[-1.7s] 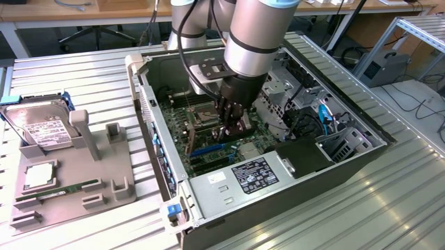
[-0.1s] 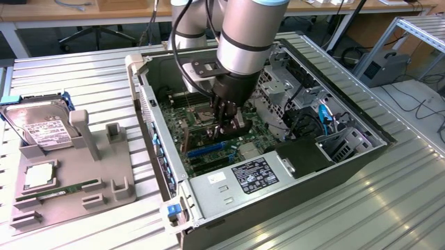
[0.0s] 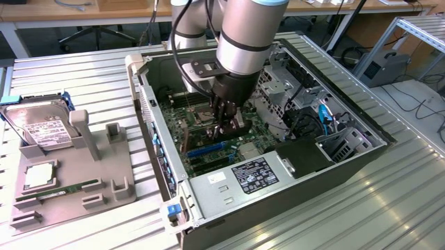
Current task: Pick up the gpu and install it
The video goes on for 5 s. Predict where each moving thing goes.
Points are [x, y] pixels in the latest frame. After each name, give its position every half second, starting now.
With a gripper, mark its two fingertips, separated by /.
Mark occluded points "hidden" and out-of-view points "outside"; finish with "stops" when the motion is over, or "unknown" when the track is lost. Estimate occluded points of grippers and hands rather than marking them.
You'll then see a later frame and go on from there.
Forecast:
small black graphics card: [218, 135] [216, 135] [215, 135] [213, 136] [211, 136] [210, 136] [208, 135] [207, 136] stops
gripper: [217, 129]/[220, 135] [215, 129]/[218, 136] [213, 130]/[216, 136] [211, 131]/[214, 137] [208, 131]/[211, 138] [207, 130]/[210, 136] [205, 130]/[208, 137] stops

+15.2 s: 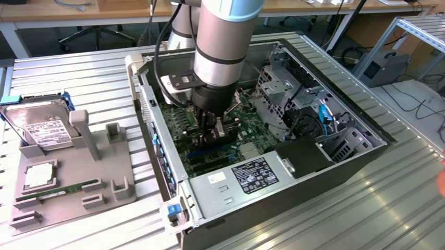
gripper: [202, 137]/[204, 144] [202, 138]/[204, 144] [202, 138]/[204, 144] [201, 138]/[204, 145] [201, 139]/[204, 145] [201, 139]/[204, 145] [201, 138]/[205, 146] [201, 136]/[205, 145] [201, 130]/[205, 140] [202, 130]/[206, 137] [209, 132]/[209, 132]

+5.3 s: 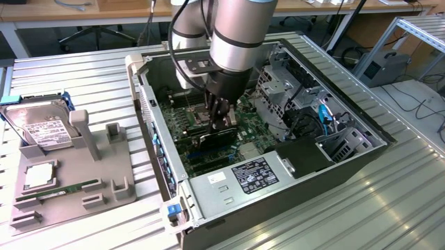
gripper: [212, 131]/[212, 131] [215, 130]/[215, 130] [215, 130]/[215, 130] [215, 130]/[215, 130] [208, 132]/[208, 132] [200, 134]/[201, 135] [192, 136]/[192, 136] [191, 138]/[191, 138] [194, 133]/[194, 133] [202, 130]/[203, 130] [210, 128]/[210, 128]

